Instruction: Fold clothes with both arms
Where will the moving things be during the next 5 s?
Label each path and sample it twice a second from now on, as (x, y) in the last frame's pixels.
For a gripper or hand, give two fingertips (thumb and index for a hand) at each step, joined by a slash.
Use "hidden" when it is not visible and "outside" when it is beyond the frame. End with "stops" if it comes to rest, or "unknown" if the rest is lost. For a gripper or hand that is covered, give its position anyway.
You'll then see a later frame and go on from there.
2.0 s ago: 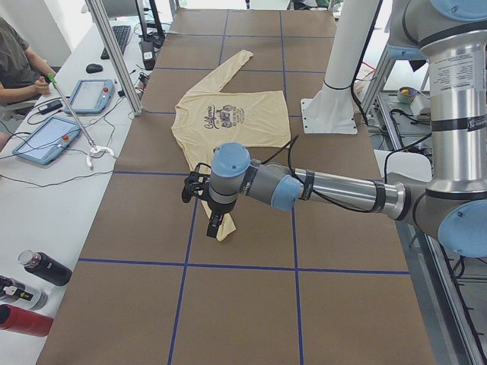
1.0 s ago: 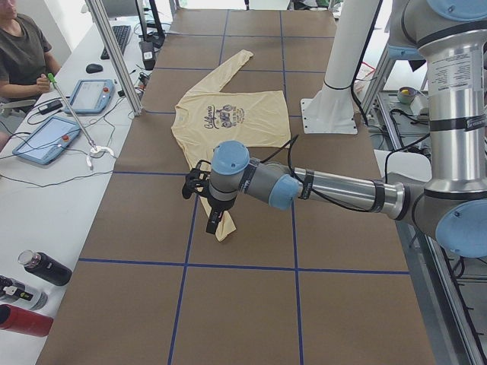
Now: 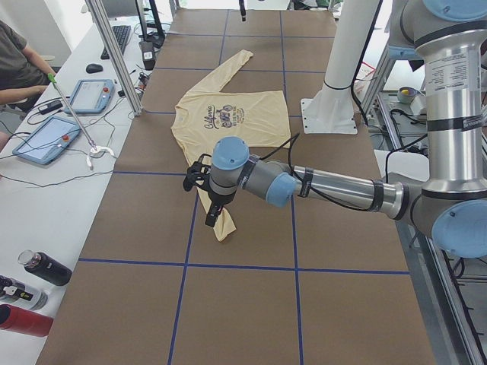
hand on the left: (45, 84)/(48, 87) (45, 84)/(48, 87) (45, 84)/(48, 87) (45, 84)/(48, 87) (45, 84)/(48, 87) (45, 84)/(48, 87) (45, 84)/(48, 87) (45, 84)/(48, 87) (39, 82)/(43, 87) (32, 80)/(37, 86) (32, 75)/(37, 81)
robot's right gripper: (244, 22)/(242, 16) (237, 40)/(239, 34) (238, 47)/(240, 42) (241, 51)/(243, 45) (242, 52)/(244, 47) (243, 52)/(244, 48) (244, 51)/(244, 50) (245, 50)/(245, 50) (237, 48)/(237, 48) (221, 60)/(221, 60) (215, 72)/(215, 72)

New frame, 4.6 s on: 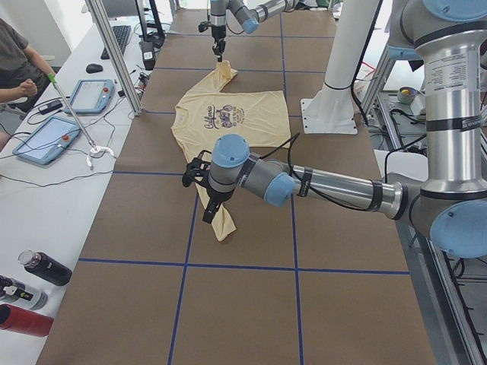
hand on the left: (30, 80)/(36, 86) (32, 74)/(37, 79) (34, 68)/(38, 73) (39, 72)/(43, 76) (46, 80)/(49, 83) stops
robot's left gripper: (209, 219)/(220, 196) (209, 219)/(220, 196) (209, 219)/(221, 197) (210, 220)/(221, 197) (210, 223)/(220, 200) (208, 227)/(219, 204) (209, 224)/(221, 201) (208, 221)/(218, 197) (209, 219)/(219, 196) (204, 230)/(214, 208) (208, 239)/(217, 219)
robot's right gripper: (220, 63)/(220, 63) (214, 74)/(214, 74) (209, 80)/(209, 80) (219, 92)/(219, 92) (232, 102)/(232, 102) (239, 106)/(239, 106) (242, 109)/(242, 108) (241, 107)/(241, 102) (237, 93)/(239, 87) (227, 73)/(231, 67) (227, 65)/(231, 60)

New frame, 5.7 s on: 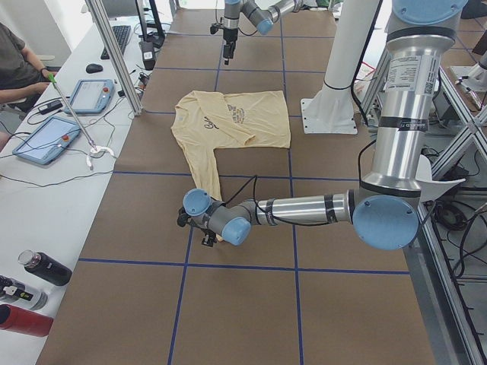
robot's left gripper: (215, 241)/(220, 226) (217, 245)/(222, 232) (219, 242)/(221, 237) stops

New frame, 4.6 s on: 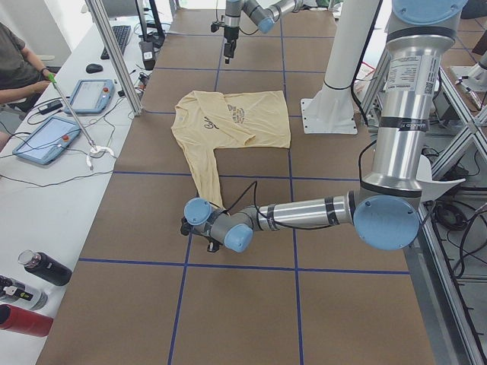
yellow long-sleeved shirt: (224, 132) (224, 132) (224, 131) (225, 129) (225, 126) (226, 124) (228, 122) stops
robot's left gripper: (221, 244)/(223, 235) (222, 240)/(222, 239) (221, 224)/(221, 224) (212, 174)/(212, 174) (215, 124)/(215, 124) (229, 98)/(229, 97) (232, 81)/(232, 81) (235, 83)/(235, 83) (243, 81)/(243, 80) (241, 83)/(242, 78) (239, 89)/(242, 73)
robot's right gripper: (227, 64)/(231, 59) (227, 64)/(231, 59) (227, 64)/(231, 59) (223, 59)/(228, 54) (219, 51)/(224, 46) (216, 45)/(220, 39) (215, 44)/(220, 38) (215, 44)/(220, 38) (215, 44)/(220, 38) (215, 45)/(220, 39) (222, 58)/(228, 52)

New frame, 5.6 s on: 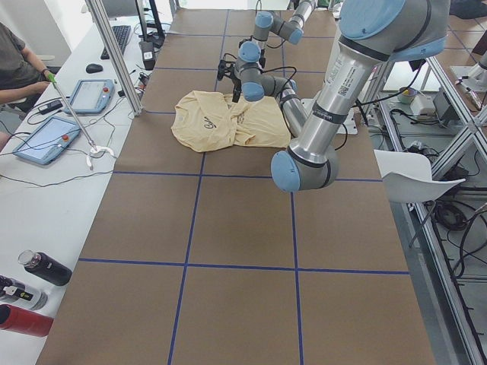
robot's left gripper: (234, 101)/(237, 85) (234, 104)/(237, 88) (234, 105)/(237, 89) (234, 105)/(237, 89) (234, 105)/(237, 89) (234, 105)/(237, 89) (234, 106)/(237, 89) (243, 113)/(243, 96) (271, 121)/(264, 105) (284, 126)/(278, 111) (286, 139)/(280, 124)
robot's right gripper: (248, 82)/(258, 78) (269, 92)/(278, 90) (273, 92)/(281, 90) (274, 92)/(282, 89) (276, 92)/(284, 90) (277, 93)/(284, 91) (281, 91)/(281, 91) (284, 86)/(284, 86) (290, 84)/(290, 84) stops

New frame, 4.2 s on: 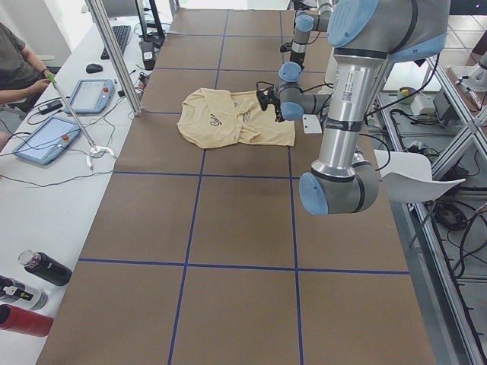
yellow long-sleeved shirt: (235, 119) (235, 118) (236, 117) (236, 117) (236, 117) (236, 117) (235, 117) (233, 117) (231, 116) (227, 116) (221, 116)
robot's left gripper: (276, 121)/(270, 105) (285, 131)/(279, 115) (288, 143)/(281, 129) (291, 147)/(285, 134) (293, 146)/(288, 138) (293, 146)/(289, 139) (292, 142)/(291, 142) (296, 133)/(296, 133) (287, 111)/(287, 110) (242, 107)/(242, 106) (219, 118)/(219, 117)
robot's right gripper: (291, 84)/(291, 84) (291, 84)/(291, 84) (291, 83)/(291, 83) (290, 83)/(290, 83) (290, 83)/(290, 83) (290, 83)/(290, 83) (290, 83)/(290, 83) (292, 78)/(292, 78) (285, 70)/(285, 70) (250, 69)/(250, 69) (223, 65)/(223, 65)

